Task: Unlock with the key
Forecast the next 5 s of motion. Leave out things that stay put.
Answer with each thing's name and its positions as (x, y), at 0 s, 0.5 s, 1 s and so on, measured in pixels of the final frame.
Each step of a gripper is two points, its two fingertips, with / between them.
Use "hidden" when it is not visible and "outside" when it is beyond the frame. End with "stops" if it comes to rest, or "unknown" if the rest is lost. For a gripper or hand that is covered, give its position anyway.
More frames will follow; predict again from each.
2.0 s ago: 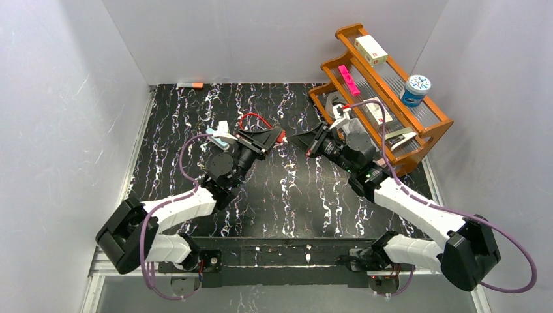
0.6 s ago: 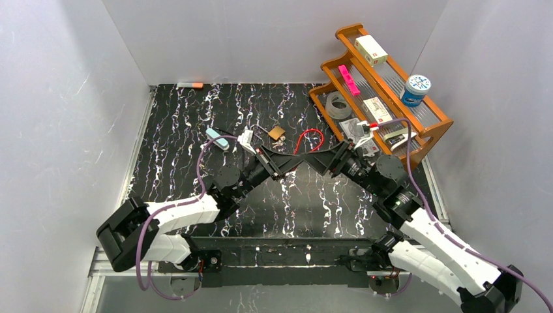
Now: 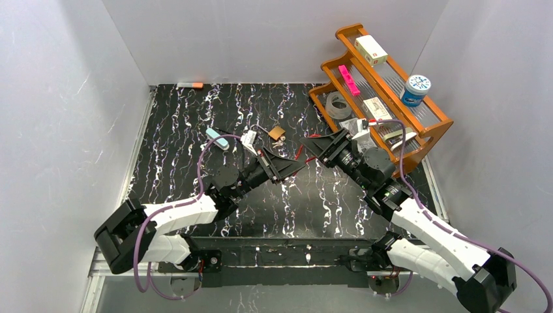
red cable lock: (308, 153) (307, 153) (306, 152) (300, 153) (287, 141) (276, 131) (274, 131) (273, 130) (272, 130) (269, 128) (265, 126)
small metal key: hidden hidden (295, 182) (294, 182) (291, 170) (288, 160) (288, 161) (286, 161) (284, 160) (282, 157) (279, 154)
robot's left gripper: (303, 164)/(303, 163) (300, 167)/(300, 165) (299, 168)/(299, 166) (301, 175)/(302, 174) (297, 166)/(298, 165) (286, 146)/(286, 146) (285, 146)/(285, 145) (284, 145)/(284, 145) (283, 145)/(283, 144) (281, 144)/(280, 144) (278, 142)/(278, 141)
robot's right gripper: (302, 138)/(306, 144) (304, 138)/(304, 138) (299, 138)/(299, 138) (294, 141)/(294, 141) (297, 143)/(301, 144) (298, 161)/(299, 160) (290, 159)/(290, 159) (285, 156)/(285, 156) (284, 156)/(284, 156) (281, 153)/(281, 153) (279, 150)/(279, 150)

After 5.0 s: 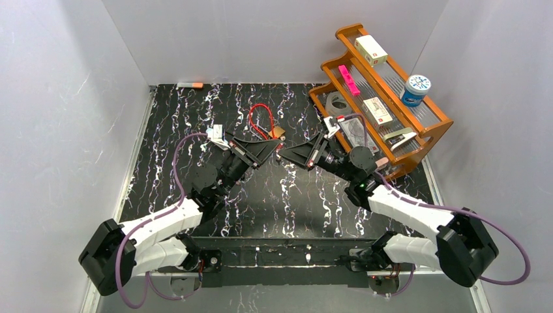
red cable lock: (265, 126) (265, 125) (272, 132) (277, 136) (278, 137) (280, 137) (275, 134) (272, 130) (272, 128) (277, 123) (284, 116)
small metal key: (279, 155) (282, 147) (287, 155) (290, 161) (290, 163) (292, 163) (288, 159) (285, 155) (286, 153) (292, 147) (299, 141)
robot's left gripper: (278, 142)/(278, 142) (278, 139)/(278, 138) (280, 142)/(280, 141) (288, 151)/(288, 150) (289, 152)/(290, 151) (290, 152)/(290, 151) (289, 150)/(289, 149) (285, 144)/(285, 143) (283, 141)/(283, 140) (289, 140)/(288, 140) (296, 132)/(295, 131)
robot's right gripper: (280, 150)/(280, 150) (279, 146)/(279, 146) (282, 149)/(282, 152) (294, 155)/(295, 157) (293, 160)/(293, 161) (292, 163)/(292, 163) (290, 160)/(290, 160) (288, 151)/(288, 151) (286, 148)/(286, 148) (293, 147)/(293, 147) (301, 139)/(301, 139)

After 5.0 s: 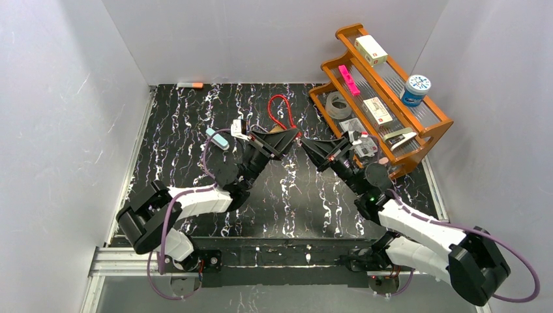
red cable lock: (284, 116) (278, 107) (278, 108) (280, 111) (282, 111) (281, 110) (281, 109) (281, 109) (284, 106) (290, 96) (292, 90)
small metal key: (300, 141) (296, 127) (296, 126) (296, 131) (298, 128) (299, 122) (299, 123) (297, 131) (297, 130) (302, 122) (306, 118)
robot's left gripper: (298, 132)/(296, 131) (295, 120)/(294, 119) (289, 117)/(289, 116) (295, 123)/(294, 122) (293, 122)/(292, 120) (293, 121)/(292, 120) (293, 121)/(292, 120) (293, 122)/(292, 121) (294, 122)/(292, 121) (301, 110)/(299, 110) (307, 107)/(305, 106)
robot's right gripper: (302, 139)/(302, 139) (296, 126)/(296, 126) (292, 122)/(293, 122) (297, 129)/(300, 131) (300, 135)/(301, 135) (300, 133)/(302, 135) (302, 132)/(302, 132) (297, 132)/(297, 132) (299, 130)/(299, 130) (304, 120)/(304, 120) (326, 115)/(304, 125)

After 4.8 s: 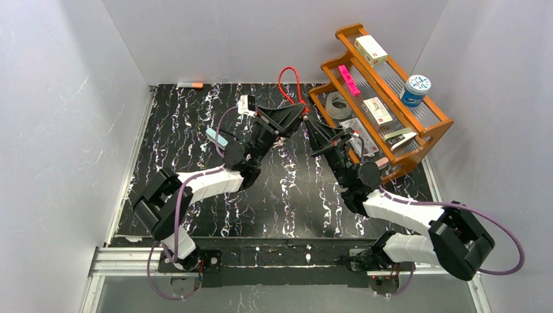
red cable lock: (293, 91) (291, 90) (289, 95) (286, 101) (285, 101) (285, 100) (292, 108) (301, 120) stops
robot's left gripper: (304, 107)/(302, 106) (304, 106)/(304, 105) (301, 114)/(302, 113) (298, 115)/(300, 114) (298, 115)/(299, 114) (297, 114)/(298, 113) (300, 125)/(302, 127) (301, 142)/(303, 145) (296, 133)/(297, 137) stops
robot's right gripper: (309, 117)/(307, 118) (342, 129)/(326, 137) (297, 121)/(311, 115) (294, 129)/(308, 122) (300, 124)/(303, 124) (299, 124)/(299, 124) (314, 134)/(327, 127) (303, 144)/(312, 134) (298, 136)/(310, 127) (292, 136)/(302, 126) (286, 129)/(291, 124)

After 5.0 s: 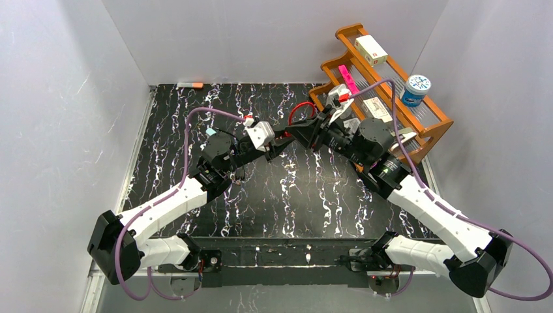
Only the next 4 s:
red cable lock: (301, 120) (309, 120) (310, 120) (298, 127) (276, 149) (290, 162) (296, 162) stops
robot's left gripper: (294, 132)/(296, 136) (298, 137)/(300, 140) (298, 136)/(301, 138) (287, 147)/(290, 149) (271, 176)/(273, 177) (286, 189)/(288, 190) (295, 181)/(303, 183) (269, 162)/(291, 164) (203, 145)/(231, 144)
robot's right gripper: (286, 127)/(290, 124) (295, 129)/(295, 129) (307, 111)/(307, 111) (303, 120)/(311, 117) (304, 119)/(318, 114) (308, 131)/(321, 129) (311, 136)/(326, 135) (338, 145)/(357, 147) (387, 147)/(409, 154)

